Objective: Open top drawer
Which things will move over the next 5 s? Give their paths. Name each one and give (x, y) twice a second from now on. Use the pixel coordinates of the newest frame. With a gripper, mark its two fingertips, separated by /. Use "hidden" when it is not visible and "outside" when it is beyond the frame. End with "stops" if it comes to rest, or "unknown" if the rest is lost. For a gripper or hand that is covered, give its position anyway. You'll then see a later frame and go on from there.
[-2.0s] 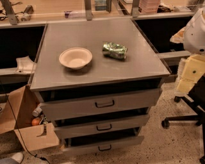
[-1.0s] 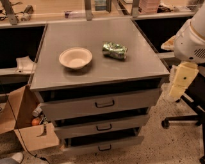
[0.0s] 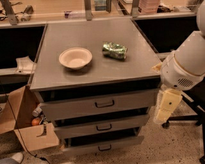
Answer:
white gripper with yellow fingers: (158, 122)/(151, 68) (153, 129)/(144, 79) (151, 134)/(143, 83) (143, 137)/(139, 92) (140, 138)/(139, 94) (136, 136)/(136, 95) (129, 129)/(130, 92) (128, 127)/(129, 89) (127, 124)/(127, 87) (126, 123)/(127, 87) (125, 122)/(126, 88)

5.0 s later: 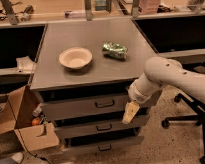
grey top drawer: (101, 100) (101, 100) (101, 101) (102, 104) (102, 106) (103, 107) (103, 109) (104, 111) (105, 113) (105, 116) (105, 118)
white gripper with yellow fingers: (125, 122)/(126, 88) (124, 123)/(125, 91) (123, 117)/(125, 94) (124, 111)/(125, 101) (124, 112)/(125, 102) (125, 113)/(125, 104) (126, 116)/(126, 106) (129, 117)/(129, 109) (132, 120)/(131, 113) (135, 124)/(135, 118) (140, 127)/(139, 123)

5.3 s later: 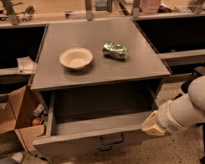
grey top drawer: (105, 119) (105, 119) (105, 119) (105, 119) (105, 119) (105, 119) (105, 120) (105, 122) (105, 123) stops
white gripper with yellow fingers: (143, 129)/(143, 126) (142, 131)/(142, 124) (141, 133)/(142, 123) (145, 153)/(150, 106) (144, 152)/(149, 108) (146, 154)/(151, 111) (146, 148)/(150, 116) (145, 139)/(147, 121) (145, 137)/(146, 124) (146, 137)/(147, 126) (148, 137)/(148, 129)

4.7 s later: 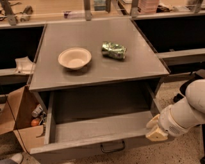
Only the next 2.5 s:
grey top drawer: (105, 124) (106, 125) (106, 127) stops
white gripper with yellow fingers: (146, 136)/(147, 127) (148, 137)/(148, 130) (150, 138)/(150, 133) (151, 140)/(151, 134) (150, 143)/(152, 132) (150, 145)/(152, 131)

